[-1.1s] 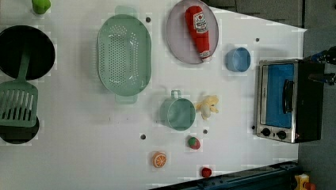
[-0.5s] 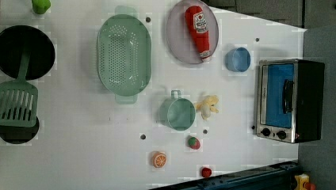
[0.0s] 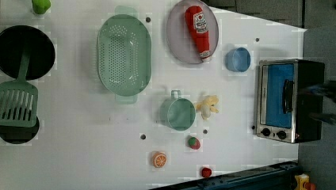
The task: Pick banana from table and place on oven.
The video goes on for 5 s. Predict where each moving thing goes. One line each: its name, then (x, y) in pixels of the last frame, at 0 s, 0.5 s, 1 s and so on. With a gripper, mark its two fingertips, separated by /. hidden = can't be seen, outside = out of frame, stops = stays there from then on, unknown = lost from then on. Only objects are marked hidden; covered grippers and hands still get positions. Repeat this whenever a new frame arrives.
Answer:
peeled plush banana: (208, 106) (208, 106) (208, 106) (208, 107) (205, 108) (212, 107) (232, 101) (297, 102) (325, 100) (317, 108) (315, 109)
black robot gripper: (297, 92)/(308, 115) (237, 100)/(252, 117) (223, 95)/(235, 110) (207, 97)/(219, 111) (205, 101)/(214, 109) (214, 99)/(220, 106) (235, 94)/(241, 100) (293, 93)/(303, 102) outside (320, 101)/(327, 107) (317, 102)/(324, 109)

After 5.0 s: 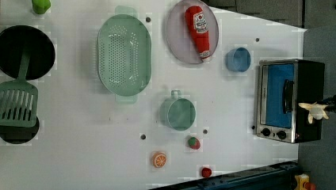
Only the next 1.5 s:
peeled plush banana: (315, 111) (316, 95) stops
black robot gripper: (316, 103)/(323, 109) (323, 88)/(334, 108) outside outside

